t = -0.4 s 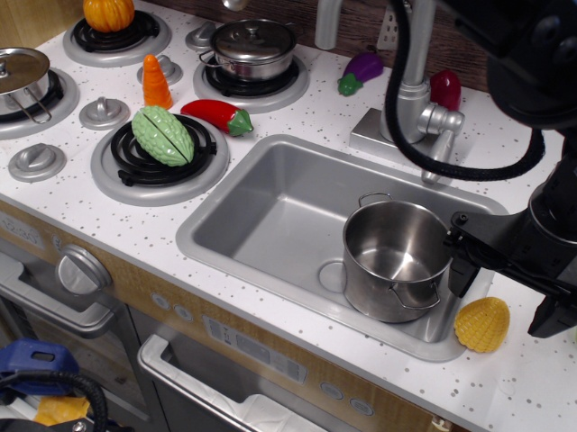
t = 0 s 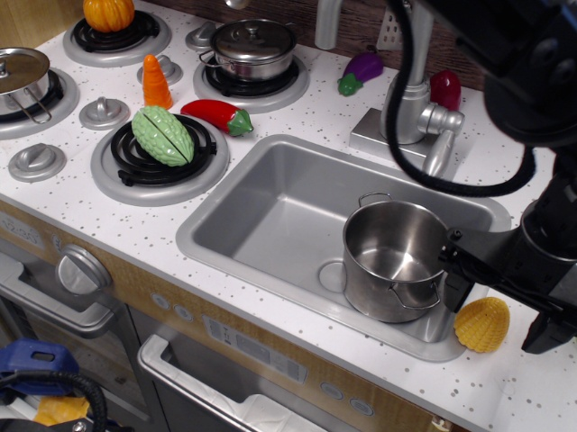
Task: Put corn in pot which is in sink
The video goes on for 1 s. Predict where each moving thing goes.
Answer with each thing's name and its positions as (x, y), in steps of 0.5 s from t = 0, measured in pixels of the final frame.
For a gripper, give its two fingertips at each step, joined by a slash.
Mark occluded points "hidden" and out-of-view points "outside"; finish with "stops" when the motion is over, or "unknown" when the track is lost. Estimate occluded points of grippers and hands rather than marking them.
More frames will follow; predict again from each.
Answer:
yellow toy corn: (482, 325) (477, 320) (464, 312)
black robot gripper: (452, 310)/(530, 350) (448, 312)/(512, 342) (438, 306)/(489, 332)

